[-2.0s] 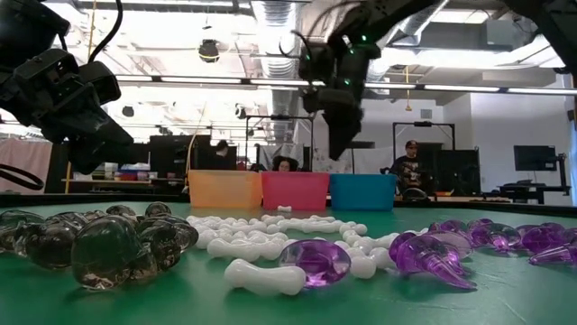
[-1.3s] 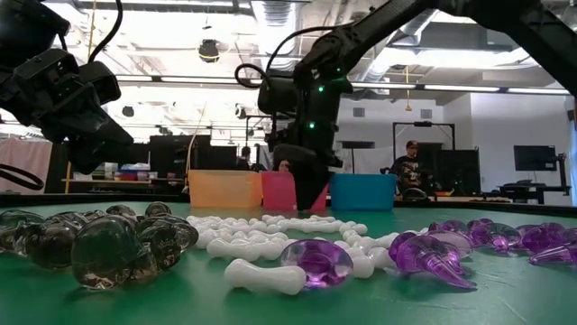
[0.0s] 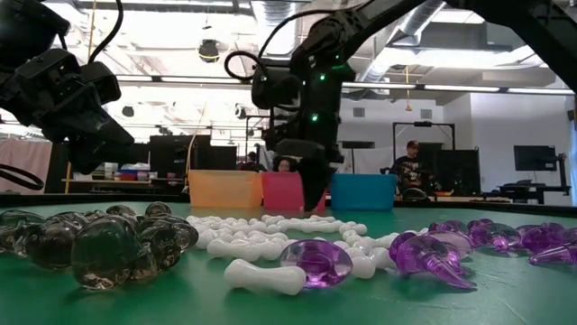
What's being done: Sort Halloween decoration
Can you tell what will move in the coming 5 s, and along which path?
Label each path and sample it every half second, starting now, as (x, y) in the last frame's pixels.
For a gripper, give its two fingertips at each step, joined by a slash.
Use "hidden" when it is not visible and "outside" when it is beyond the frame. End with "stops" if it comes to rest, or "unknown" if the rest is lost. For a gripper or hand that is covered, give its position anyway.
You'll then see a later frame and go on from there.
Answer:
white toy bone: (308, 210) (338, 158) hidden hidden hidden hidden hidden hidden hidden hidden hidden
white toy bone: (322, 219) (322, 219) (322, 219) (322, 219) (322, 219) (322, 219) (327, 205) (333, 188) (340, 171) hidden hidden
robot's right gripper: (312, 209)/(312, 209) (343, 156)/(343, 156) (360, 162)/(363, 162) (332, 144)/(336, 150) (317, 171)/(319, 174) (318, 209)/(321, 209) (334, 238)/(337, 237) (338, 242)/(339, 242) (335, 176)/(335, 176) (355, 145)/(355, 145) (359, 172)/(366, 172)

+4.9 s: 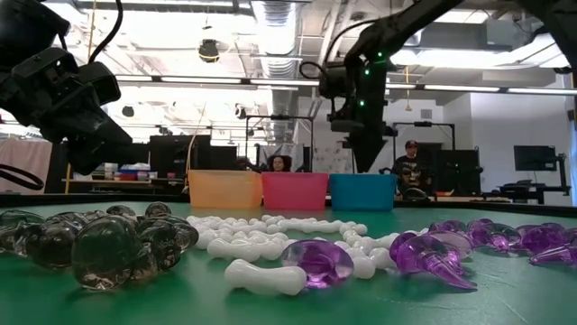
white toy bone: (273, 219) (273, 219) (273, 219) (281, 219) (321, 217) (361, 214) (378, 212) (387, 211) (393, 210) (394, 209) hidden
robot's right gripper: (360, 171)/(365, 171) (337, 136)/(343, 140) (271, 136)/(281, 143) (271, 194)/(283, 197) (269, 233)/(282, 232) (333, 175)/(336, 175) (382, 177)/(384, 177) (377, 213)/(382, 211) (393, 182)/(397, 180) (402, 191)/(405, 190) (393, 212)/(397, 211)

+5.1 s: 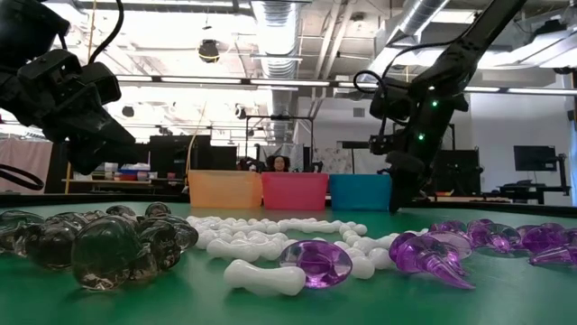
robot's right gripper: (390, 214)/(395, 213) (400, 219)/(400, 219) (396, 188)/(397, 188) (365, 147)/(366, 148) (348, 130)/(353, 136) (335, 96)/(336, 106) (282, 146)/(284, 152) (309, 223)/(308, 222) (307, 222)/(307, 221) (307, 222)/(307, 222) (302, 181)/(302, 181)

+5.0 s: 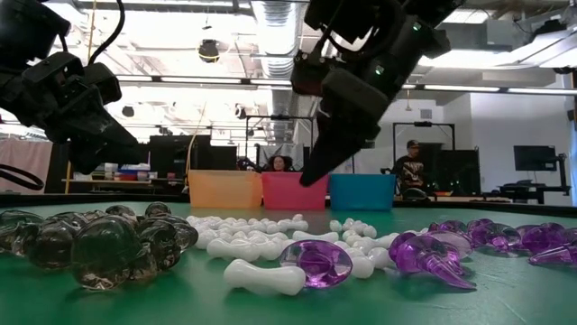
robot's right gripper: (302, 181)/(302, 181) (288, 163)/(290, 169) (291, 196)/(303, 204) (294, 207)/(307, 213) (306, 224)/(316, 225) (462, 151)/(469, 151) outside outside outside outside outside

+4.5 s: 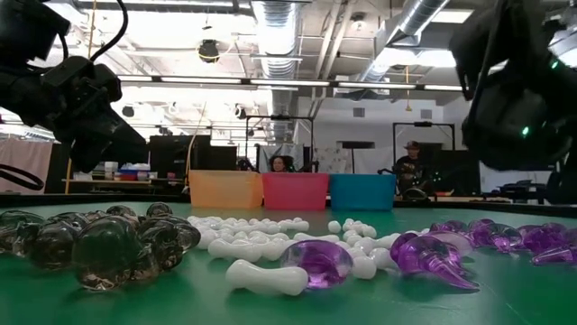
robot's left gripper: (140, 160)/(140, 147) (140, 160)/(140, 147) (141, 159)/(142, 147) (147, 137)/(146, 119) (195, 84)/(195, 84) (213, 91)/(213, 91) (206, 105)/(206, 105) (207, 104)/(207, 104) (208, 105)/(208, 105) (211, 100)/(211, 100) (210, 98)/(210, 98)
robot's right gripper: outside outside outside (550, 168)/(550, 168) (517, 104)/(517, 104) (534, 154)/(534, 154) outside outside outside outside outside

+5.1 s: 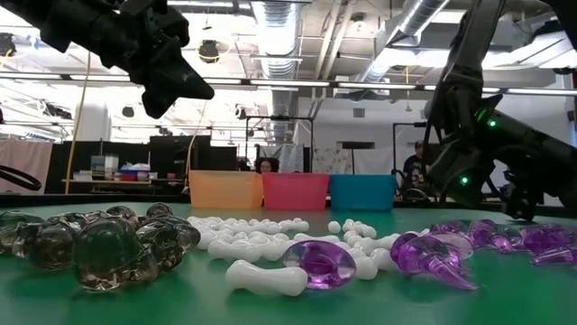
robot's left gripper: (210, 98)/(210, 98) (209, 97)/(209, 97) (215, 88)/(215, 88) (216, 87)/(216, 87) (216, 88)/(216, 88) (218, 91)/(218, 91) (222, 83)/(222, 83) (225, 67)/(225, 67) (226, 61)/(226, 61) stops

